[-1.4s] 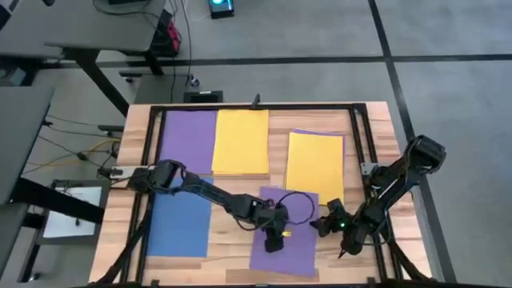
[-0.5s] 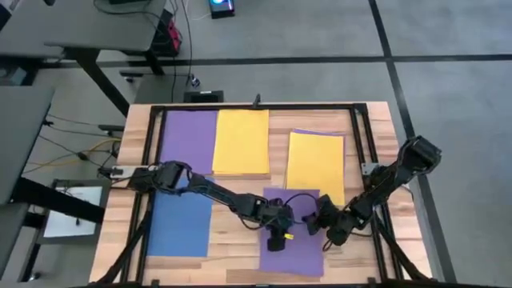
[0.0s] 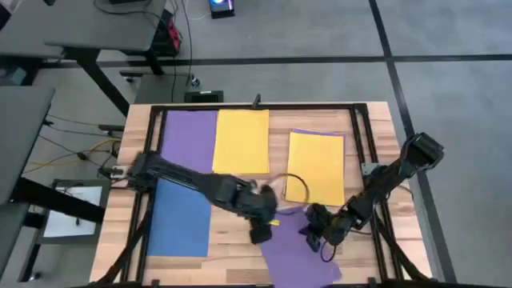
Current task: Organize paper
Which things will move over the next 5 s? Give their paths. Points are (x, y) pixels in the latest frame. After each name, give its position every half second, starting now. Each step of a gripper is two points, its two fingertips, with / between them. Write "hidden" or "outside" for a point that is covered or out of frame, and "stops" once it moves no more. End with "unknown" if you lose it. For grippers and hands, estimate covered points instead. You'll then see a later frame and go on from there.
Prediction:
purple paper sheet: (294, 248) (259, 212) (223, 177) (188, 141) stops
left gripper: (278, 221)/(278, 216) (247, 194)/(247, 189) (216, 168)/(215, 161) (185, 142)/(183, 134) stops
right gripper: (298, 231)/(300, 233) (263, 197)/(265, 198) (229, 162)/(230, 164) (194, 128)/(194, 130) (196, 129)/(196, 131) (197, 129)/(198, 131) (198, 128)/(199, 131) (199, 126)/(201, 131) (202, 122)/(205, 127) (210, 118)/(212, 121) (211, 146)/(213, 150)

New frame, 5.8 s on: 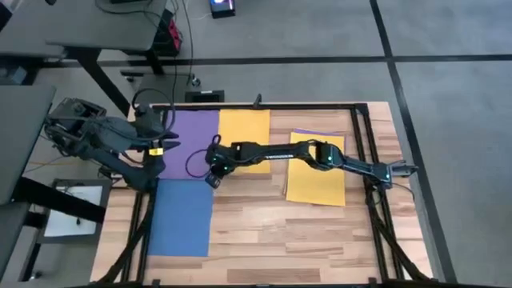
right gripper: (210, 170)/(213, 173) (210, 160)/(213, 163) (209, 159)/(211, 162) (207, 161)/(209, 164) (204, 168)/(207, 172) (202, 176)/(204, 179) (202, 176)/(204, 179) (201, 176)/(203, 179) (205, 171)/(207, 174) (205, 167)/(208, 170) (203, 177)/(205, 180)

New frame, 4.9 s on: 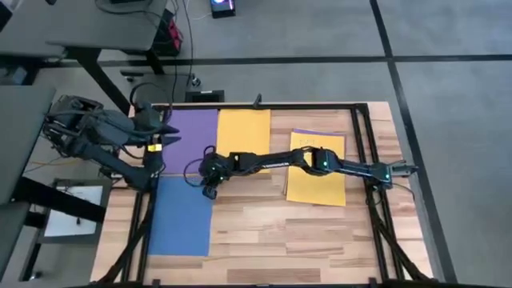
left gripper: (182, 138)/(180, 130) (182, 138)/(180, 130) (182, 138)/(180, 130) (194, 147)/(193, 139) (210, 158)/(209, 151) (223, 162)/(221, 156) (235, 161)/(232, 156) (241, 162)/(237, 157) (244, 164)/(241, 158) (238, 168)/(236, 162) (241, 177)/(241, 171)
right gripper: (203, 174)/(206, 178) (203, 185)/(205, 188) (200, 178)/(202, 181) (222, 159)/(224, 162) (250, 139)/(252, 142) (282, 134)/(284, 137) (316, 148)/(318, 152) (307, 161)/(310, 164) (299, 166)/(302, 169) (294, 172)/(296, 176) (299, 184)/(302, 188)

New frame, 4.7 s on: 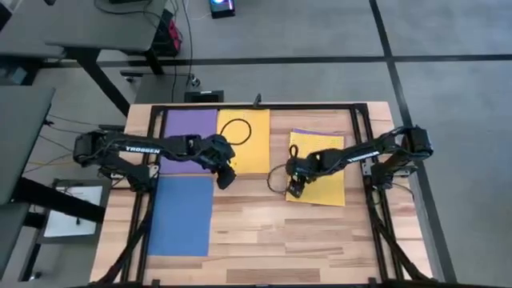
yellow paper sheet: (316, 168) (311, 175) (307, 182) (303, 187) (303, 187) (302, 186) (300, 185) (297, 184) (295, 183) (292, 181) (290, 182)
purple paper sheet: (317, 164) (313, 171) (308, 178) (305, 183) (305, 183) (305, 183) (303, 182) (301, 181) (299, 180) (297, 177) (295, 176)
paper stack with yellow top sheet: (315, 167) (311, 174) (307, 180) (304, 186) (304, 186) (304, 186) (303, 185) (301, 184) stops
left gripper: (233, 170)/(232, 164) (247, 182)/(246, 176) (261, 194)/(261, 189) (274, 205)/(274, 200) (285, 211)/(285, 207) (286, 211)/(286, 207) (286, 208)/(286, 204) (287, 205)/(287, 201) (284, 207)/(284, 203) stops
right gripper: (292, 175)/(294, 178) (304, 190)/(307, 194) (317, 205)/(320, 209) (327, 217)/(330, 222) (327, 220)/(330, 225) (321, 222)/(325, 225) (318, 221)/(322, 222) (315, 221)/(319, 219) (312, 219)/(316, 217) (306, 214)/(310, 213) (301, 210)/(305, 211)

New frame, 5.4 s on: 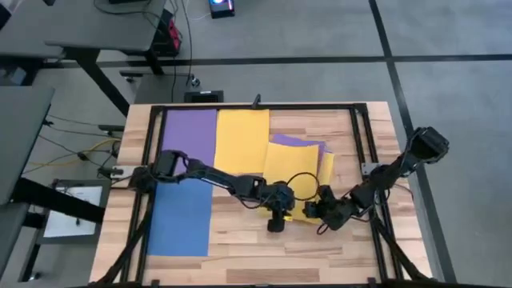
yellow paper sheet: (289, 182) (288, 177) (288, 169) (272, 150) (245, 125) (259, 148) (274, 171) (278, 198) (266, 214) stops
purple paper sheet: (294, 175) (294, 171) (296, 164) (282, 149) (254, 130) (266, 146) (278, 162) (278, 189) (277, 198) stops
left gripper: (286, 209)/(286, 205) (282, 193)/(282, 189) (242, 179)/(242, 175) (209, 176)/(208, 171) (213, 174)/(212, 168) (215, 174)/(214, 168) (218, 174)/(216, 168) (245, 183)/(242, 178) (251, 194)/(250, 190) (249, 214)/(248, 210) (253, 222)/(252, 218)
right gripper: (302, 210)/(304, 211) (304, 203)/(306, 204) (297, 184)/(298, 185) (279, 146)/(281, 148) (253, 124)/(255, 126) (268, 158)/(270, 160) (283, 192)/(285, 194) (297, 225)/(298, 226) (305, 229)/(308, 232) (299, 203)/(303, 206) (291, 207)/(295, 210)

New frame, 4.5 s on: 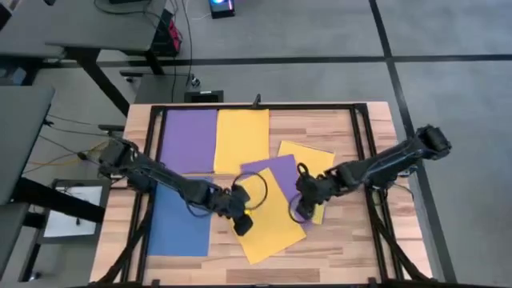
left gripper: (249, 214)/(248, 210) (253, 222)/(252, 218) stops
right gripper: (299, 203)/(303, 206) (291, 207)/(295, 210) (289, 207)/(292, 210) (289, 205)/(292, 208) (282, 206)/(285, 209) (279, 206)/(282, 209) (278, 205)/(282, 208) (285, 199)/(288, 202) (284, 201)/(289, 200) (277, 207)/(282, 205) (276, 207)/(279, 205)

